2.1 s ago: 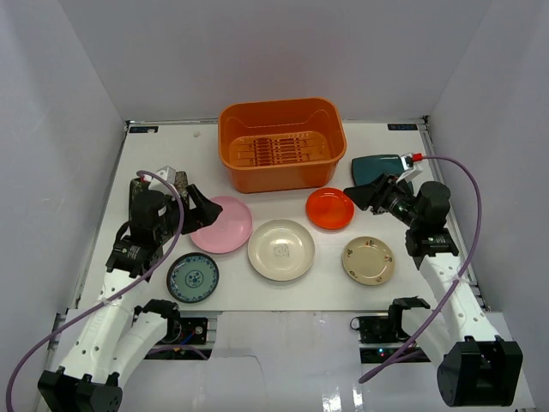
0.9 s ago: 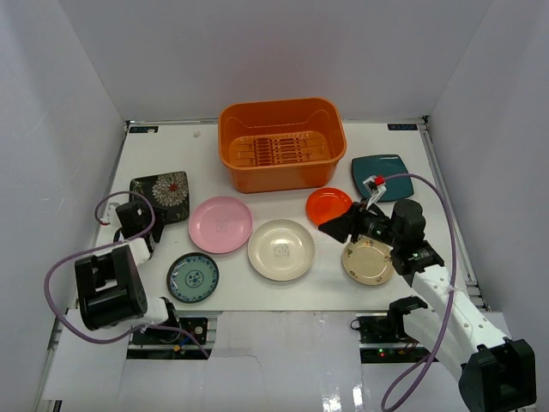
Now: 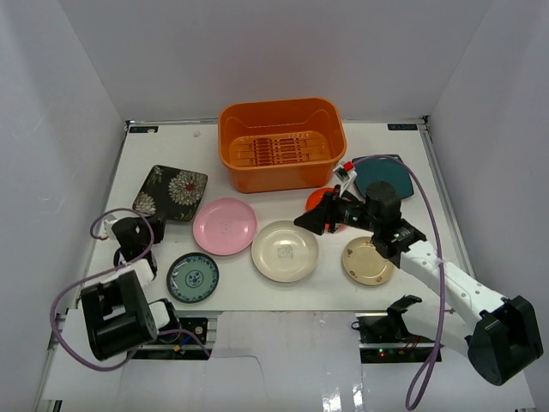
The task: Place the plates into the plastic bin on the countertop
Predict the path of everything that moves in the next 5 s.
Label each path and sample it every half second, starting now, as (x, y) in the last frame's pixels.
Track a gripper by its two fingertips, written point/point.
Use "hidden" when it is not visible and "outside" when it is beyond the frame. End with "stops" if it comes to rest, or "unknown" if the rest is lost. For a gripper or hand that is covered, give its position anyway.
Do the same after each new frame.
black floral square plate: (171, 193) (177, 149) (236, 143) (263, 161) (261, 157) (262, 153) (268, 141) (280, 140) (280, 152) stops
robot's left gripper: (163, 214)/(163, 212) (166, 172)/(166, 171) (207, 154)/(208, 153) (234, 168)/(235, 167) (231, 162)/(232, 161) (234, 160)/(235, 159) (220, 166)/(235, 161) (230, 210)/(246, 206) (230, 212)/(247, 209) (237, 217)/(257, 221) (244, 221)/(264, 231)
robot's right gripper: (294, 220)/(302, 214) (278, 194)/(291, 187) (281, 118)/(300, 112) (272, 141)/(286, 138) (287, 141)/(305, 137) (282, 148)/(284, 148) (278, 126)/(279, 126) (300, 140)/(301, 140) (288, 139)/(308, 143) (350, 125)/(362, 130) (382, 202)/(391, 218)

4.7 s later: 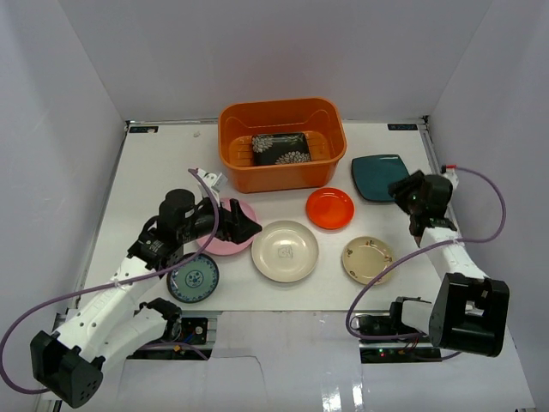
teal square plate: (382, 178) (381, 176) (383, 172) (401, 141) (328, 91) (285, 124) (282, 141) (286, 145) (288, 152) stops
robot's left gripper: (242, 219)/(261, 227) (243, 220)/(263, 230) (239, 217)/(260, 225) (234, 212)/(256, 220) (224, 204)/(247, 211) (221, 204)/(245, 208) (221, 206)/(246, 209) (211, 215)/(237, 213) (197, 225)/(221, 217) (187, 229)/(208, 219) (192, 231)/(201, 226)
robot's right gripper: (389, 183)/(398, 193) (380, 194)/(384, 209) (376, 191)/(376, 192) (402, 170)/(402, 170) (350, 86)/(350, 86) (301, 133)/(301, 133) (300, 136)/(304, 138) (291, 139)/(313, 142) (286, 127)/(308, 126) (292, 163)/(301, 162) (312, 243)/(330, 241)

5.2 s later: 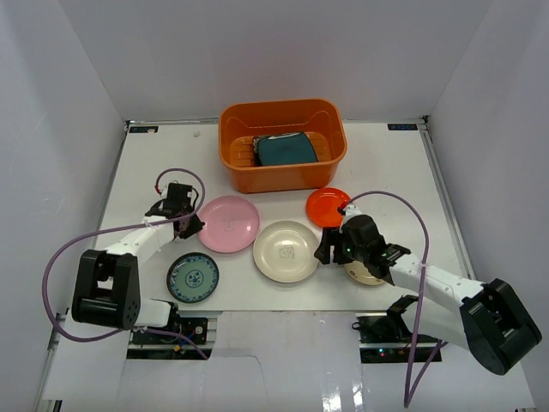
pink round plate: (228, 224) (241, 183) (257, 144) (274, 140) (280, 150) (282, 149) (283, 148) hidden hidden hidden hidden
large cream plate: (287, 251) (287, 252) (287, 252) (286, 237) (278, 173) (276, 132) (284, 146) stops
small red-orange plate: (329, 209) (329, 209) (329, 209) (329, 209) (329, 209) (329, 209) (329, 209) (328, 209) (325, 209) (323, 206) (316, 168)
blue patterned plate: (193, 277) (193, 277) (193, 277) (193, 277) (193, 277) (193, 277) (193, 277) (196, 273) (203, 264) (210, 254) (213, 250)
robot's left gripper: (196, 230)/(197, 229) (182, 221)/(182, 221) (203, 141)/(203, 141) (241, 143)/(244, 141) (221, 127)/(244, 121) (201, 230)/(221, 224) (198, 262)/(217, 254) (203, 259)/(217, 256) (219, 254)/(221, 253) (233, 245)/(233, 244) (211, 230)/(228, 225)
robot's right gripper: (314, 254)/(332, 251) (315, 250)/(316, 250) (315, 243)/(315, 243) (316, 230)/(316, 230) (316, 161)/(316, 161) (301, 126)/(301, 126) (297, 131)/(314, 132) (339, 210)/(355, 215) (342, 209)/(356, 216) (345, 211)/(345, 211) (345, 190)/(345, 190)

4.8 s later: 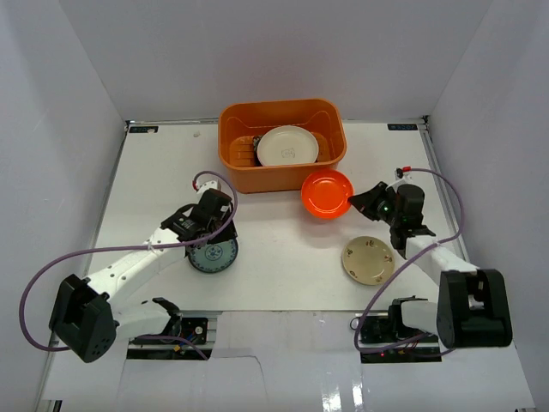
small red-orange plate: (327, 194) (304, 141) (294, 137) (292, 150) (291, 151) (291, 151) (291, 151) hidden hidden hidden hidden
blue patterned plate: (213, 250) (213, 250) (214, 251) (214, 243) (234, 212) (273, 141) (282, 134) (288, 148) (290, 152) stops
small tan decorated plate: (368, 261) (368, 261) (368, 261) (368, 261) (368, 261) (368, 261) (368, 261) (352, 252) (347, 226) (316, 166) (294, 142)
robot's left gripper: (222, 235)/(234, 232) (181, 246)/(194, 236) (182, 264)/(194, 250) (194, 248)/(194, 248) (210, 218)/(210, 218) (249, 135)/(249, 135) (263, 127)/(263, 127) (254, 152)/(270, 147) (253, 117)/(277, 111) (206, 168)/(232, 169) (196, 214)/(222, 215)
robot's right gripper: (350, 198)/(350, 198) (327, 161)/(327, 161) (312, 128)/(312, 128) (307, 136)/(324, 141) (343, 211)/(362, 216) (376, 240)/(398, 256) (382, 255)/(402, 274) (368, 252)/(373, 258) (371, 243)/(371, 243) (347, 173)/(347, 173) (311, 128)/(311, 128)

